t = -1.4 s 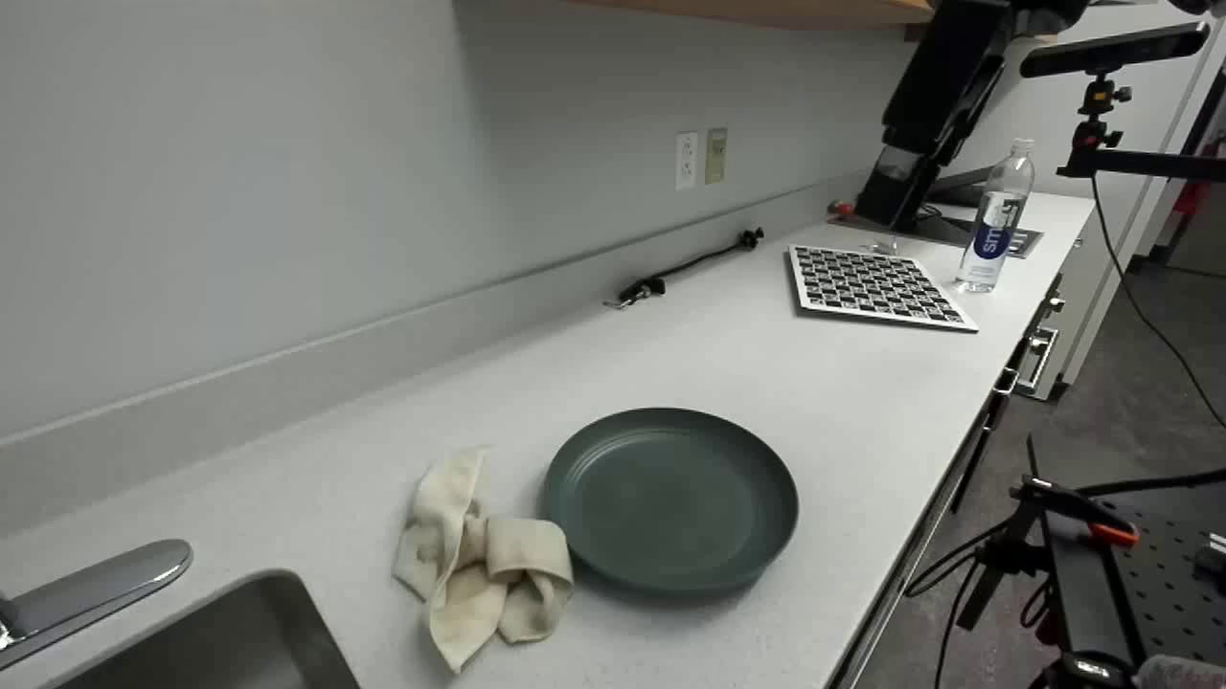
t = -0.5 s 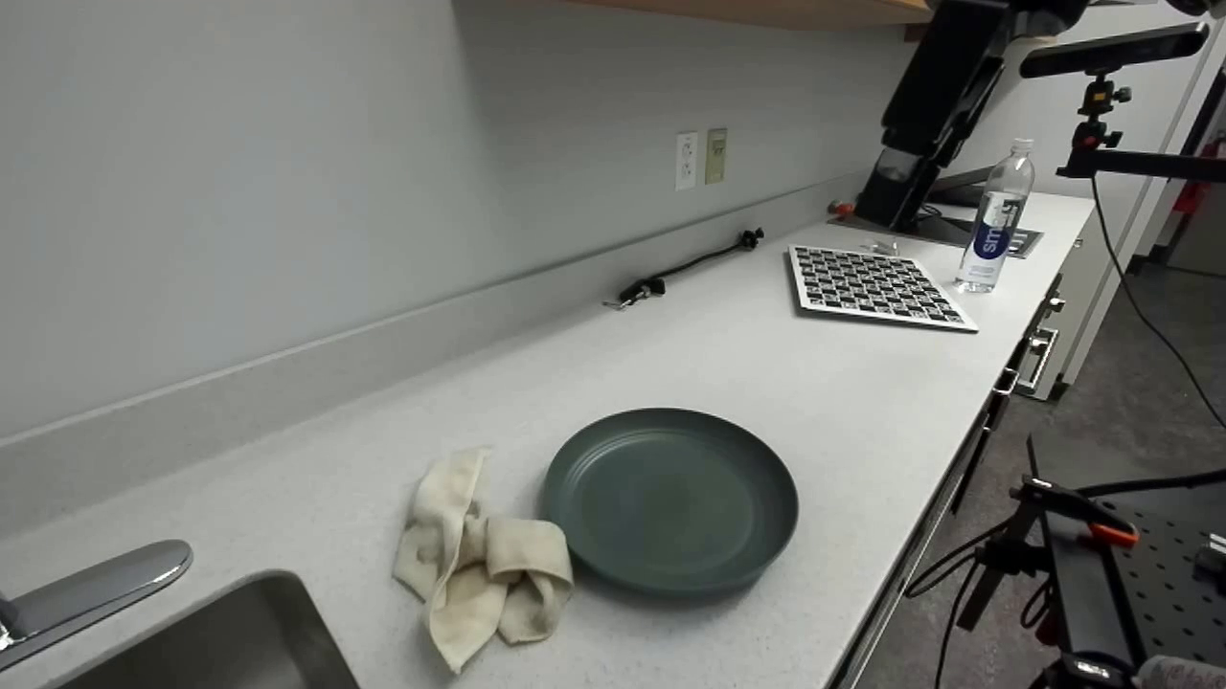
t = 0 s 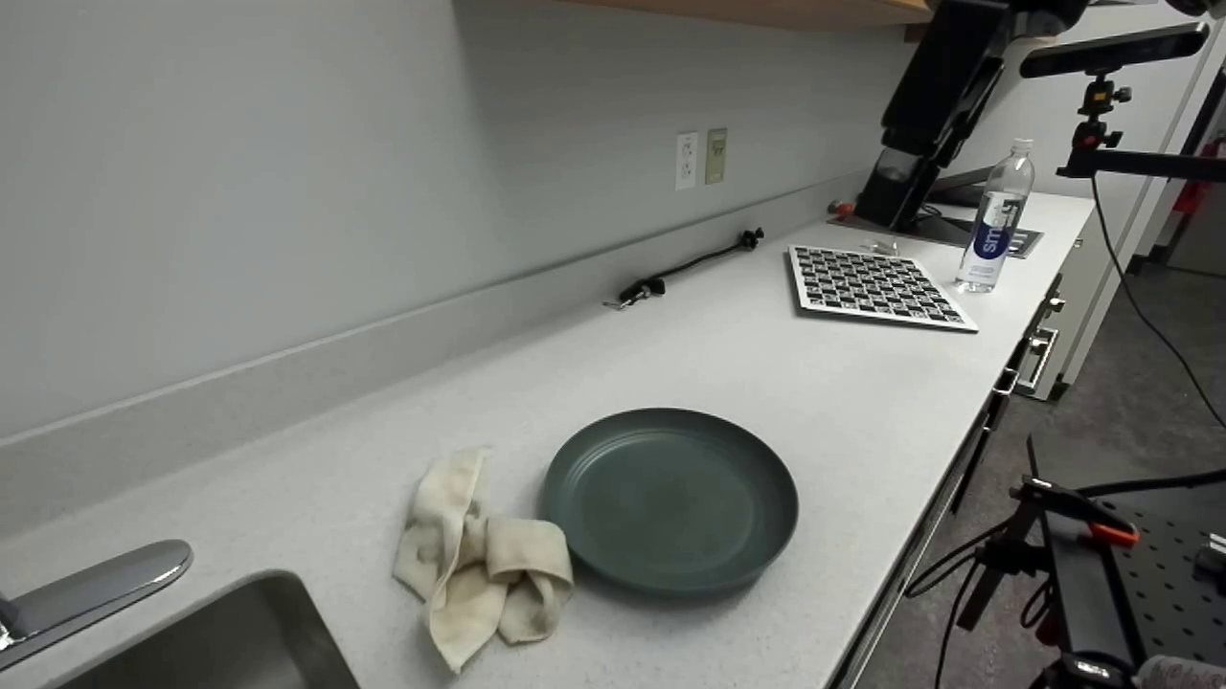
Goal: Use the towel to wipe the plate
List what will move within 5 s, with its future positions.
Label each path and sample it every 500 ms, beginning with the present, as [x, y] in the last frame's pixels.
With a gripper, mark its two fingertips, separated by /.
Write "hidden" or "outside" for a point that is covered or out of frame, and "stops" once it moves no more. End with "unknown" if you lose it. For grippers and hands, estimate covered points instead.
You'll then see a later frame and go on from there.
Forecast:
gripper: [895, 214]/[871, 219] [895, 214]/[871, 219] [895, 214]/[871, 219] [895, 214]/[871, 219] [895, 214]/[871, 219] [895, 215]/[871, 221] [890, 242]/[865, 256] [886, 263]/[861, 283] [886, 263]/[862, 284] [846, 278]/[829, 309] [745, 290]/[722, 338]

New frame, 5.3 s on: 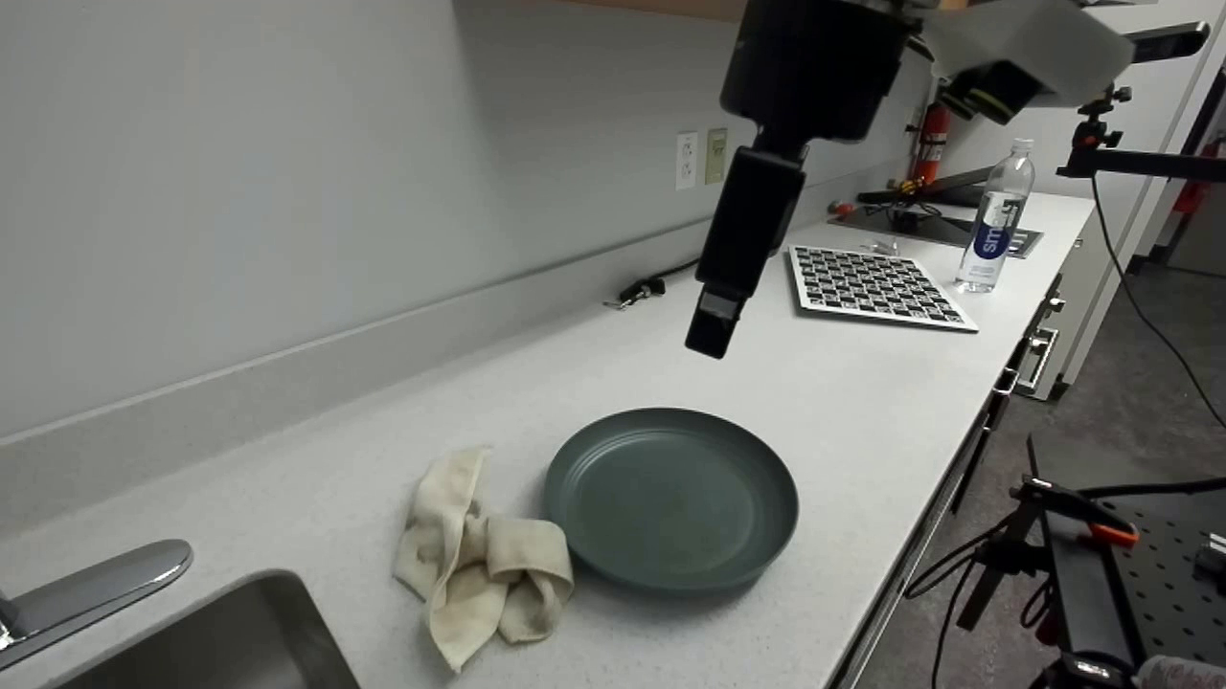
gripper: [728, 296]/[703, 346] [706, 301]/[678, 351] [607, 343]/[567, 400] [536, 410]/[486, 476] [521, 426]/[469, 495] [521, 426]/[469, 495] [521, 426]/[469, 495] [521, 426]/[469, 495] [521, 426]/[469, 495] [528, 427]/[477, 495] [546, 463]/[505, 536]

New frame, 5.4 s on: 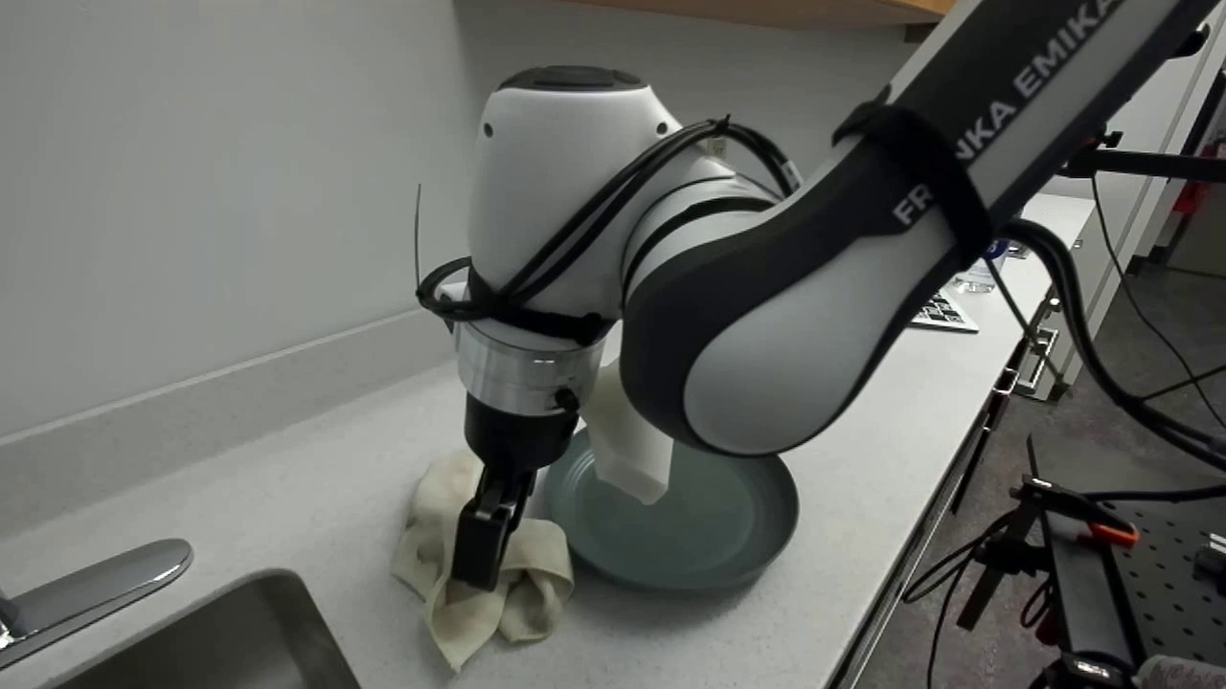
beige towel: [481, 559] [480, 561] [464, 568] [490, 512] [517, 456] [549, 405] [639, 418] [672, 435] [664, 465] [640, 496] [638, 503]
gripper: [519, 492]/[484, 578] [496, 511]/[462, 597] [478, 525]/[453, 586] [447, 524]/[441, 540] [460, 447]/[455, 456] [542, 385]/[537, 393] [636, 400]/[632, 407] [665, 410]/[661, 417] [663, 449]/[659, 456] [634, 477]/[629, 484] [635, 502]/[631, 510]

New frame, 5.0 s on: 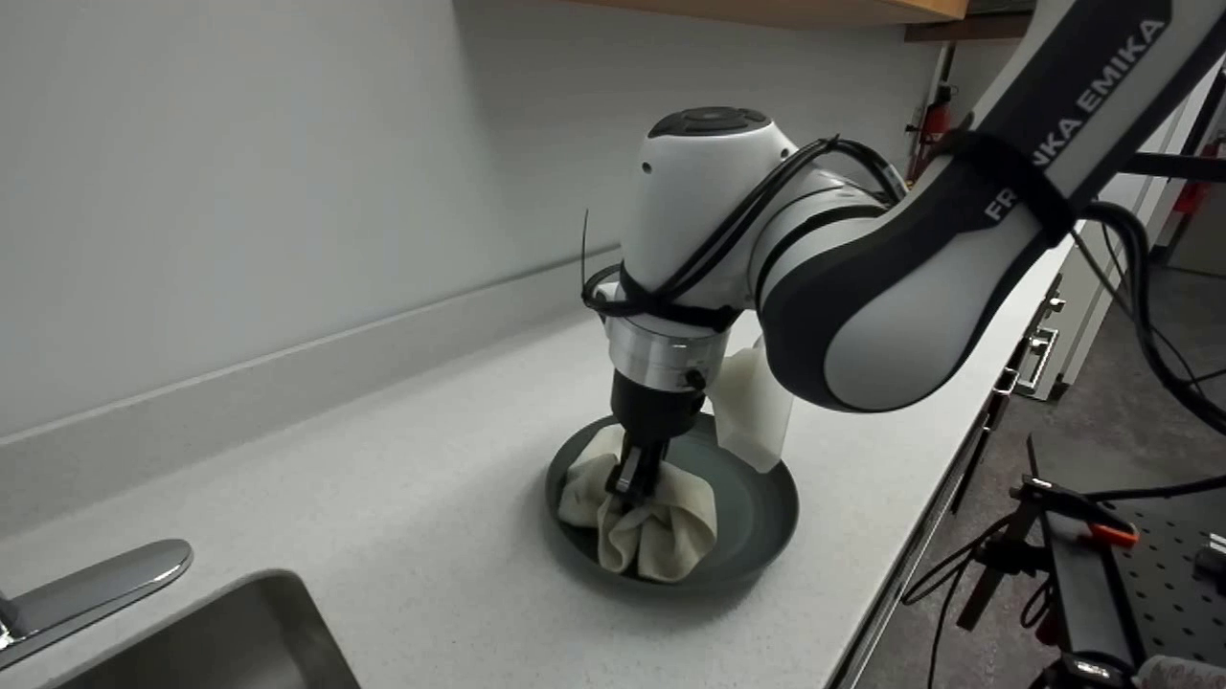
beige towel: [638, 503] [661, 478] [653, 483] [642, 492] [640, 482] [681, 462] [694, 470] [649, 483] [651, 451] [693, 453] [681, 491]
gripper: [635, 502]/[631, 510] [659, 476]/[656, 483] [691, 452]/[688, 459] [667, 491]/[664, 499] [629, 470]/[625, 478] [679, 444]/[676, 451] [707, 482]/[705, 491] [643, 471]/[640, 480] [640, 424]/[637, 431] [686, 433]/[684, 441] [687, 483]/[686, 492]

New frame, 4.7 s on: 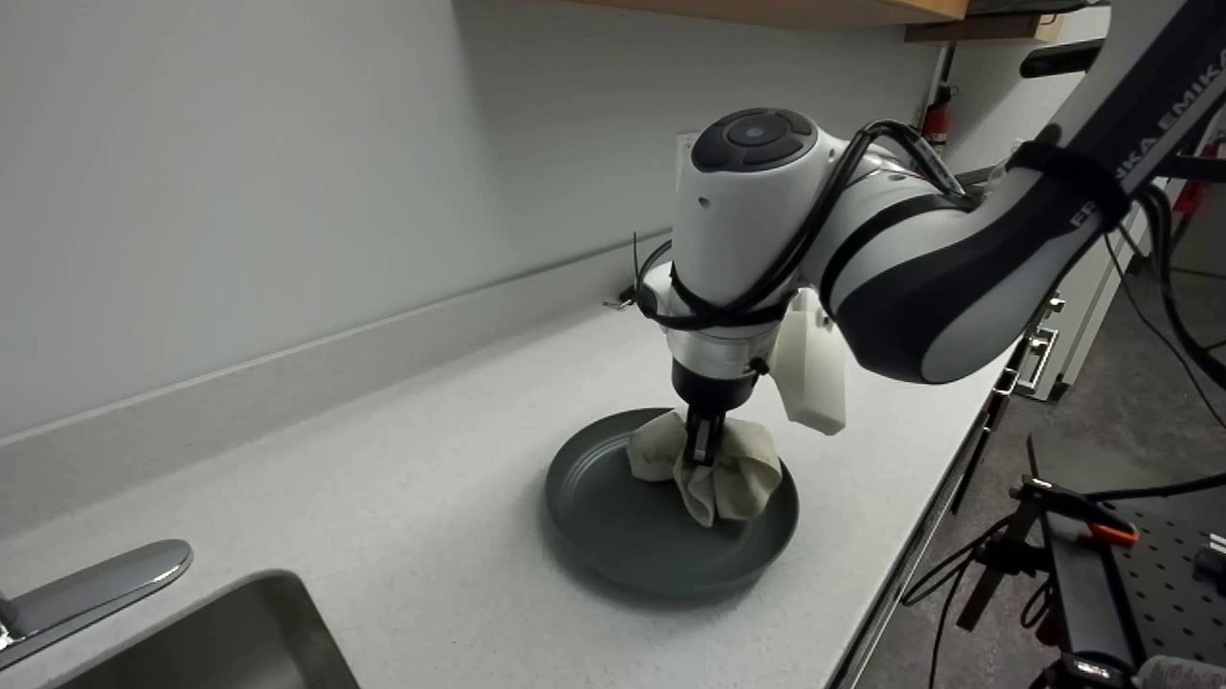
beige towel: [705, 465] [668, 503] [635, 485] [664, 457] [718, 476] [681, 502] [636, 488] [659, 447] [698, 469] [664, 503] [634, 477]
gripper: [698, 448]/[696, 457] [666, 497]/[665, 506] [620, 471]/[617, 480] [653, 440]/[651, 447] [718, 468]/[717, 476] [679, 492]/[677, 501] [629, 470]/[626, 479] [652, 426]/[649, 433] [695, 455]/[693, 463] [660, 493]/[658, 502] [619, 459]/[616, 467]

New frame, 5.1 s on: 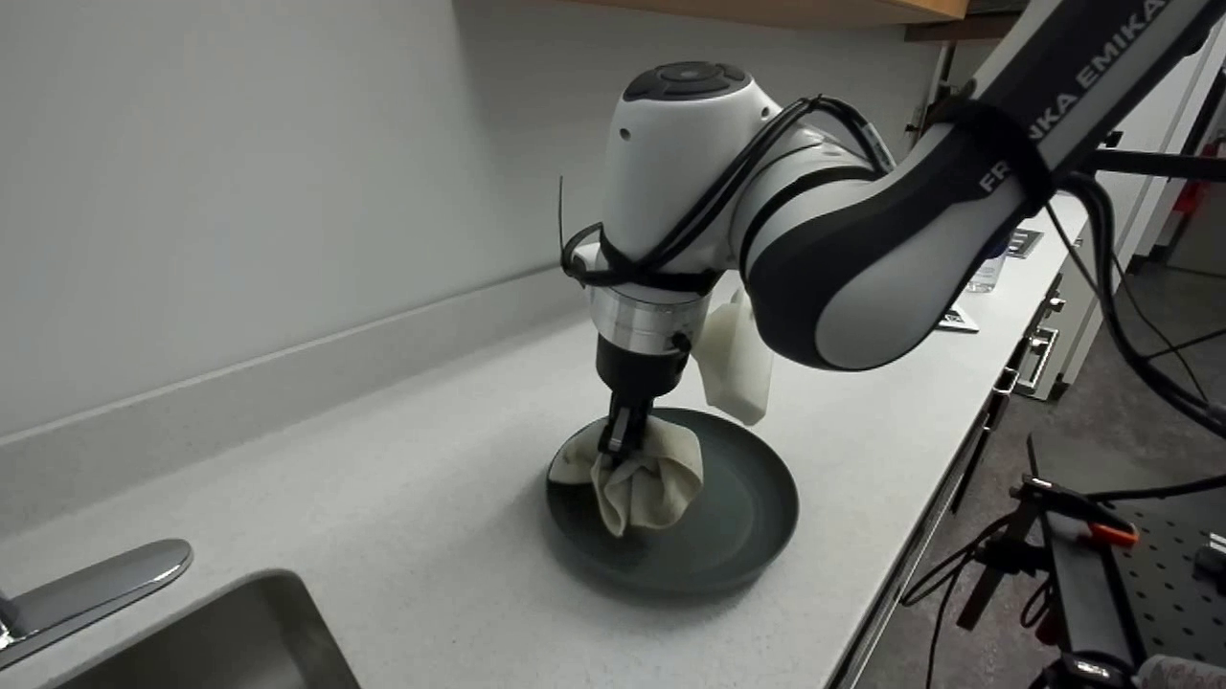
beige towel: [630, 473] [679, 460] [678, 469] [651, 488] [567, 471] [484, 498] [488, 562] [506, 609] stops
gripper: [623, 454]/[620, 462] [676, 436]/[674, 444] [696, 484]/[694, 493] [651, 483]/[650, 492] [563, 447]/[559, 456] [467, 465]/[461, 475] [490, 486]/[466, 530] [523, 438]/[482, 511] [593, 393]/[561, 455] [659, 350]/[632, 402] [697, 334]/[671, 381]

